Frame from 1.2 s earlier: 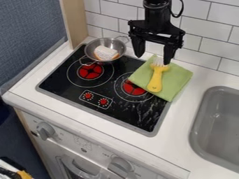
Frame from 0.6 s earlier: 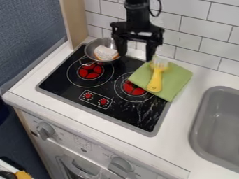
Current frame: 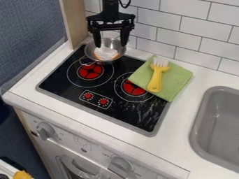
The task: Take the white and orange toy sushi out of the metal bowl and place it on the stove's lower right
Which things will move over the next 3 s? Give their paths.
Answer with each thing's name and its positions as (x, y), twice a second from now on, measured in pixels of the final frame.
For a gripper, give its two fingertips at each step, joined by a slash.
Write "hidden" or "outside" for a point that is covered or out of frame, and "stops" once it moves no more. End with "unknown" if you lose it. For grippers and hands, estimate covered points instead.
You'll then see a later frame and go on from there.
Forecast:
white and orange toy sushi: (106, 53) (104, 53) (106, 47) (108, 41) (115, 47) (132, 78) (141, 96)
black robot gripper: (98, 47)/(123, 46) (94, 61)/(117, 57) (97, 54)/(117, 52) (100, 47)/(117, 47) (106, 53)/(125, 53) (122, 83)/(142, 86) (131, 99)/(151, 104)

